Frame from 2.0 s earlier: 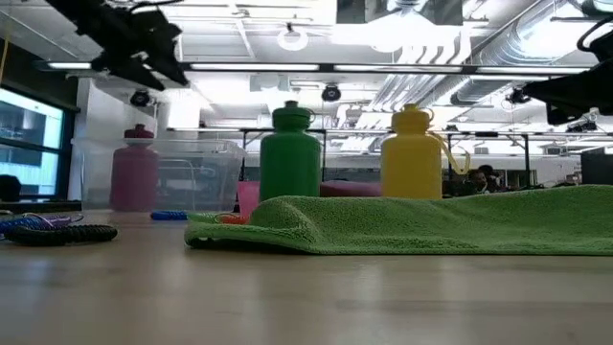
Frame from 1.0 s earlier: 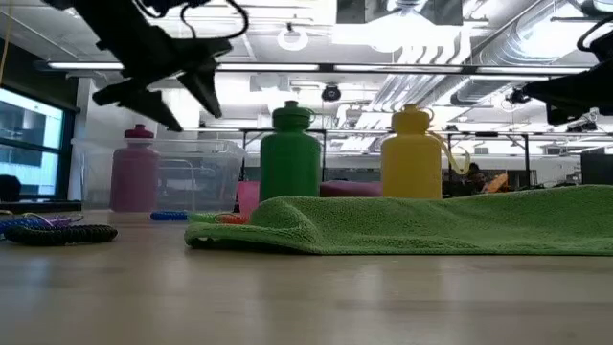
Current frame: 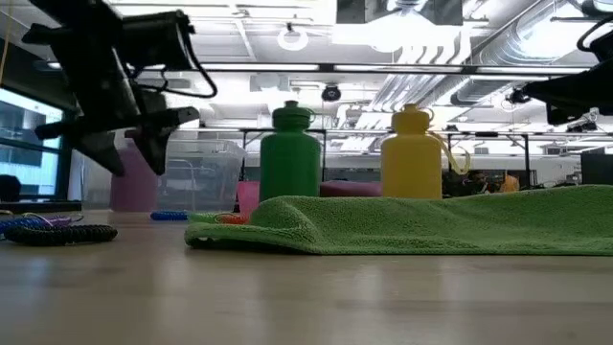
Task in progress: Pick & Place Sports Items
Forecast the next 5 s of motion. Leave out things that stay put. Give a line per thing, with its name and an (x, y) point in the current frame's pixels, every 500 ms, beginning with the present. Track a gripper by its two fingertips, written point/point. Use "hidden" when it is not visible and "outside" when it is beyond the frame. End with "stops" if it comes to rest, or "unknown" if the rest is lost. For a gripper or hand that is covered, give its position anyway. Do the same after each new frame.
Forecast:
blue coil keychain: (170, 216) (170, 216) (166, 216) (152, 216) (157, 206) (139, 167) (42, 115) hidden hidden hidden hidden
left gripper: (122, 175)/(160, 174) (129, 199)/(167, 201) (125, 214)/(161, 215) (135, 215)/(144, 215) (141, 201)/(149, 201) (128, 159)/(136, 159) (37, 108)/(43, 108) outside outside outside outside

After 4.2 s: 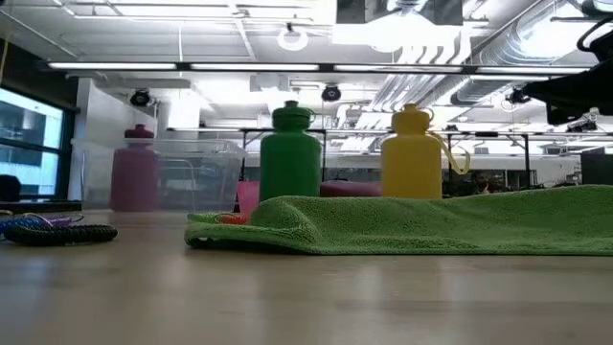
left gripper: outside outside outside outside (34, 125)/(46, 130) (57, 163)/(76, 173) (65, 198)/(78, 196) (62, 212)/(77, 212) (64, 218)/(77, 217) (68, 223)/(77, 220) (70, 225)/(77, 223)

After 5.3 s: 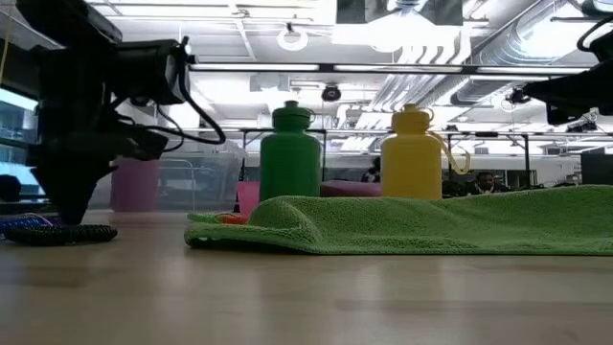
left gripper: (70, 224)/(77, 223) (74, 215)/(81, 214) (43, 162)/(50, 162) (12, 109)/(18, 110) outside outside outside outside outside outside outside

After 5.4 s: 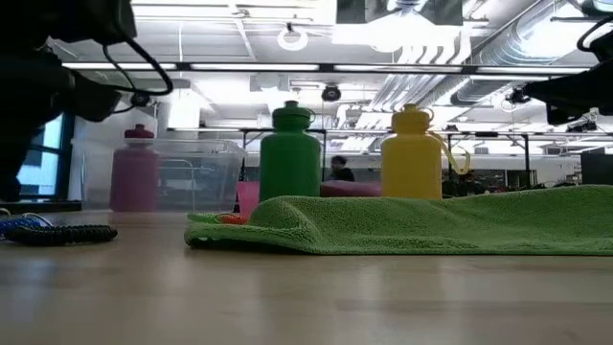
left gripper: (0, 186)/(12, 194) (0, 186)/(16, 191) (0, 198)/(13, 198) (0, 207)/(10, 205) (0, 215)/(6, 212) (0, 222)/(2, 220) (3, 220)/(7, 218) (33, 194)/(40, 192) (95, 140)/(102, 139) outside outside

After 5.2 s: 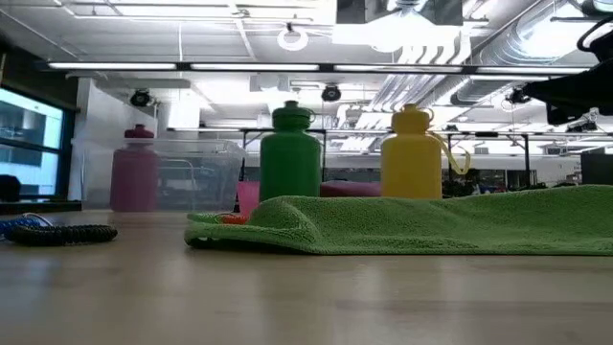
left gripper: outside outside outside outside outside (3, 93)/(31, 113) (12, 128)/(38, 143) (16, 160)/(39, 169) (4, 202)/(27, 198) (0, 216)/(21, 214) (2, 227)/(21, 221)

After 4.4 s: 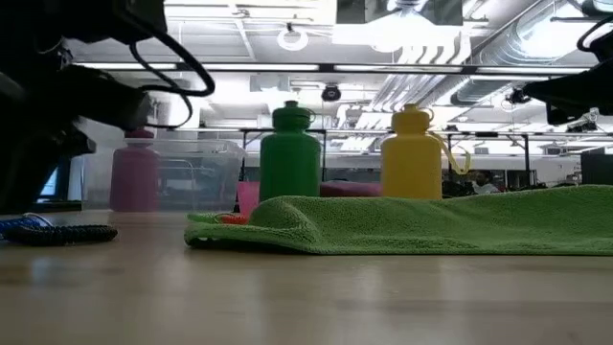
blue coil keychain: (13, 227) (13, 227) (16, 226) (39, 165) (62, 103) (75, 78) (89, 80) (123, 84) (168, 87) (172, 95) (105, 49)
black coil keychain: (61, 234) (61, 234) (51, 234) (78, 184) (105, 135) (115, 115) (120, 121) (121, 140) (109, 181) (67, 224) (67, 224)
left gripper: (0, 213)/(21, 212) (0, 227)/(21, 221) (11, 224)/(19, 221) (42, 160)/(50, 158) (73, 96)/(81, 94) (88, 69)/(95, 68) (98, 71)/(105, 69) (129, 78)/(137, 76) (166, 86)/(175, 84) (170, 93)/(179, 91) (103, 43)/(113, 43)

